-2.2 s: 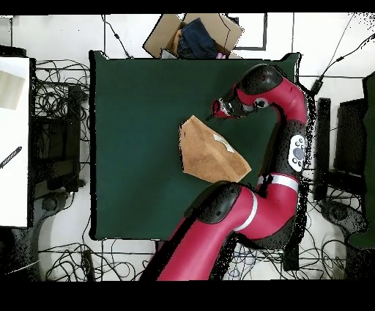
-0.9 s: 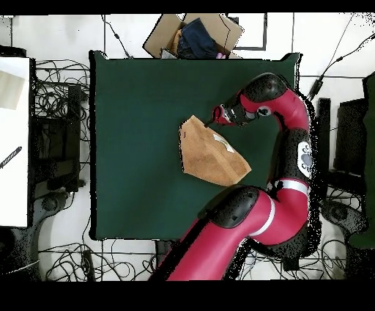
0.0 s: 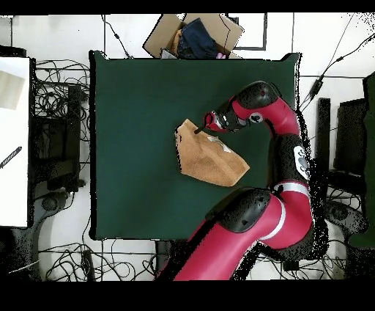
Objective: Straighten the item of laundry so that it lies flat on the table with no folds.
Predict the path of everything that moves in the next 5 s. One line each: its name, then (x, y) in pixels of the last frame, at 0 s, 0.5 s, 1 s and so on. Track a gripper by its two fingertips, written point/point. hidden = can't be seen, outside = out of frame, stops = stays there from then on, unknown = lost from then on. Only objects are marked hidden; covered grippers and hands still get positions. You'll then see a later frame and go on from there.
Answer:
tan towel: (208, 157) (208, 157) (206, 157) (205, 157) (205, 157) (204, 157) (204, 157) (204, 157) (204, 157) (203, 157) (201, 160)
gripper: (197, 132)/(204, 134) (195, 134)/(202, 135) (190, 134)/(198, 135) (187, 134)/(195, 135) (186, 135)/(193, 135) (185, 133)/(193, 134) (180, 132)/(188, 132) (180, 132)/(188, 132) (179, 131)/(187, 131) (176, 134)/(185, 134) (173, 140)/(181, 140)

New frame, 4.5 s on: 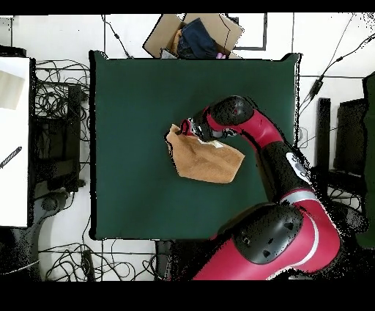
tan towel: (203, 157) (201, 160) (199, 161) (198, 161) (197, 160) (194, 157) (195, 154) (196, 152) (199, 152) (203, 154) (206, 155)
gripper: (176, 135)/(184, 135) (172, 142)/(180, 142) (170, 144)/(178, 143) (175, 142)/(175, 142) (173, 141)/(173, 141) (169, 138)/(169, 138) (173, 129)/(173, 129) (177, 124)/(177, 124) (182, 123)/(182, 123) (196, 127)/(196, 127) (204, 128)/(204, 128)

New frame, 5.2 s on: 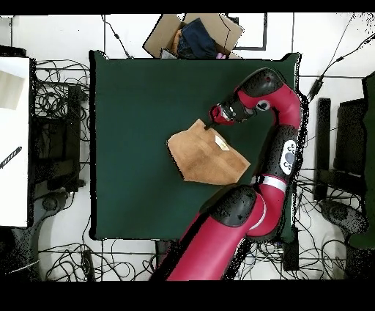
tan towel: (207, 155) (209, 158) (209, 157) (208, 152) (206, 149) (205, 146) (205, 142) (205, 139) stops
gripper: (206, 129)/(206, 129) (210, 136)/(210, 136) (208, 133)/(208, 133) (202, 124)/(202, 124) (198, 120)/(198, 120) (197, 117)/(197, 117) (195, 112)/(195, 112) stops

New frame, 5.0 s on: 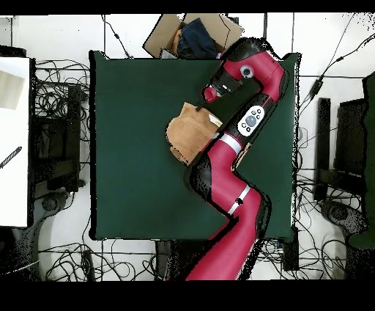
tan towel: (205, 138) (205, 138) (205, 138) (205, 138) (206, 138) (206, 137) (208, 135) (208, 131) (208, 129) (208, 129) (208, 132)
gripper: (196, 110)/(196, 110) (196, 110)/(196, 110) (196, 109)/(196, 109) (196, 109)/(196, 109) (196, 109)/(196, 109) (198, 107)/(198, 107) (200, 106)/(200, 106) (201, 98)/(201, 98) (203, 92)/(203, 92) (203, 91)/(203, 91) (202, 97)/(202, 97)

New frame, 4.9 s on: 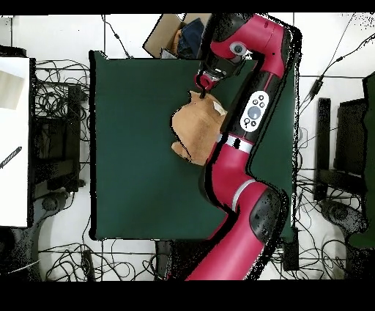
tan towel: (208, 131) (208, 133) (208, 135) (207, 135) (205, 133) (202, 131) (200, 129) stops
gripper: (201, 96)/(201, 96) (202, 99)/(202, 99) (202, 104)/(202, 104) (200, 103)/(200, 103) (197, 100)/(197, 100) (191, 95)/(191, 95) (183, 94)/(183, 94) stops

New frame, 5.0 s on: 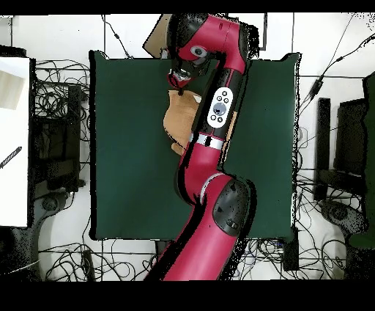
tan towel: (199, 128) (197, 128) (194, 128) (192, 129) stops
gripper: (181, 94)/(181, 94) (179, 94)/(179, 94) (173, 96)/(173, 96) (166, 99)/(166, 99) (166, 100)/(166, 100) (167, 101)/(167, 101) (165, 102)/(168, 100) (161, 103)/(169, 98) (164, 99)/(173, 94) (170, 99)/(180, 94) (172, 97)/(182, 92)

